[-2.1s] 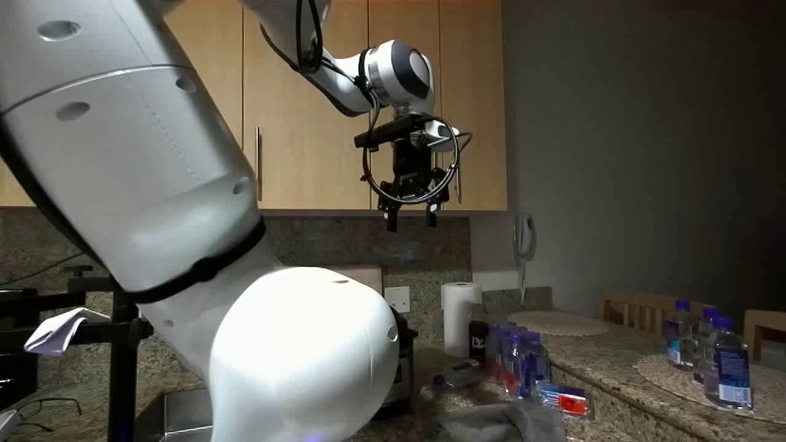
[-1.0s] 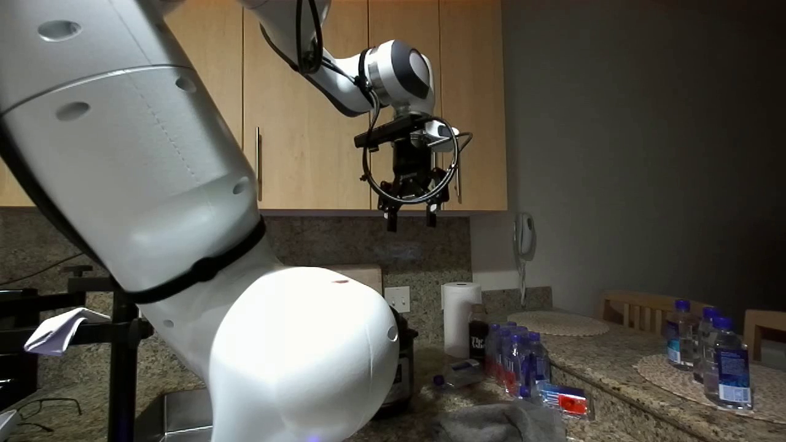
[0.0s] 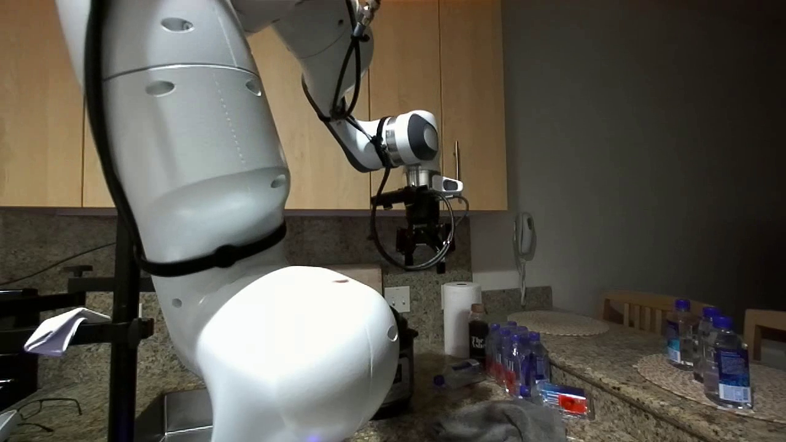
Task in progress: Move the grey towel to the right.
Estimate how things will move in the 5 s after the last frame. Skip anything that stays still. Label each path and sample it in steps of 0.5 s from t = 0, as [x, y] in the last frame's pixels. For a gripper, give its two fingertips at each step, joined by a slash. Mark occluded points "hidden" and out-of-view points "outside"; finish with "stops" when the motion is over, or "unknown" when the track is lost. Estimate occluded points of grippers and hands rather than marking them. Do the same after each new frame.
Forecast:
gripper: [440, 273]/[411, 272] [453, 314]/[428, 309] [450, 314]/[425, 309] [454, 339]/[432, 331] [480, 378]/[458, 368] [503, 405]/[480, 394] [512, 427]/[489, 416] [495, 440]/[474, 428] outside/[474, 431] outside/[474, 431] outside/[477, 440]

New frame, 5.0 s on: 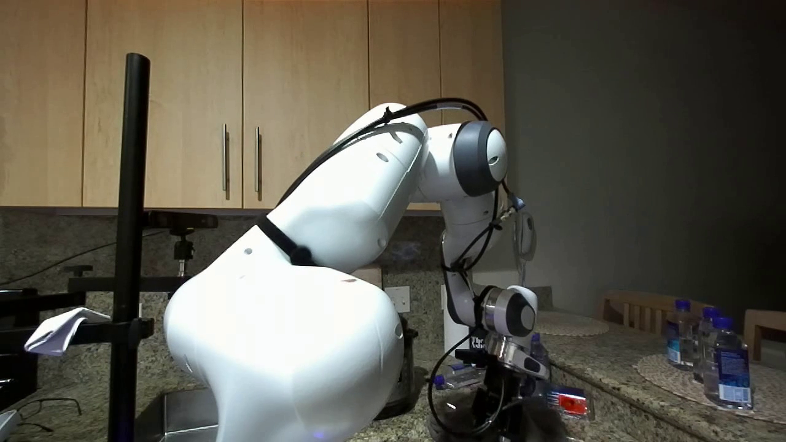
grey towel: [504, 426] [504, 426] [504, 426] [503, 426] [501, 425] [499, 418] [503, 394] [547, 399] [576, 407] [606, 413] [636, 419]
gripper: outside/[477, 440] outside outside outside outside/[471, 439] [486, 403]/[482, 400] [510, 356]/[507, 354] [543, 332]/[539, 330] [584, 349]/[579, 347] [604, 334]/[599, 332] [641, 366]/[635, 364]

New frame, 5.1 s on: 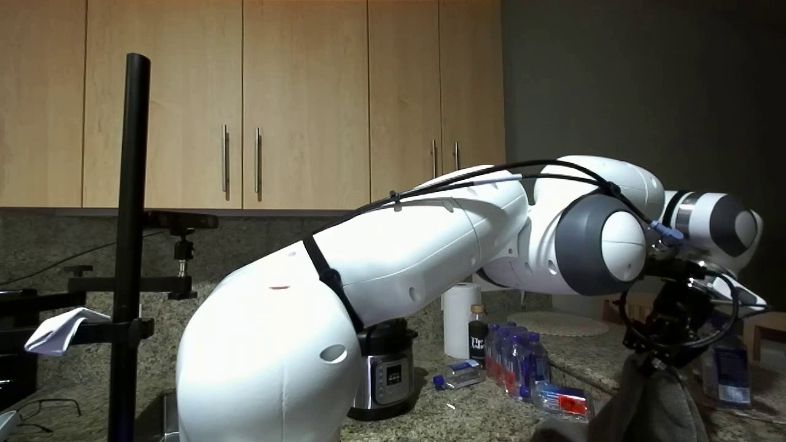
grey towel: [640, 420] [633, 434] [626, 441] hidden hidden hidden hidden hidden hidden hidden hidden
gripper: [643, 375]/[636, 372] [640, 413]/[633, 409] outside outside outside outside outside/[640, 425] [698, 403]/[643, 378] [693, 393]/[634, 368] [636, 387]/[589, 360] [591, 377]/[549, 355]

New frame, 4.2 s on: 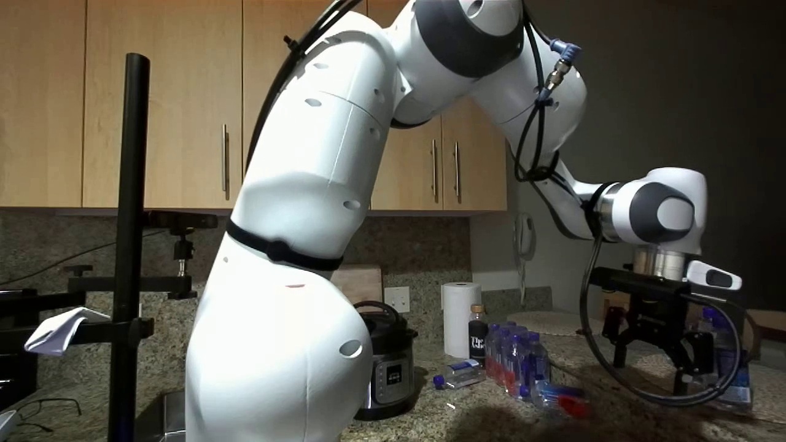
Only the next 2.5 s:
gripper: [677, 395]/[621, 369] [613, 382]/[569, 356] [591, 380]/[547, 361] [603, 378]/[555, 365] stops

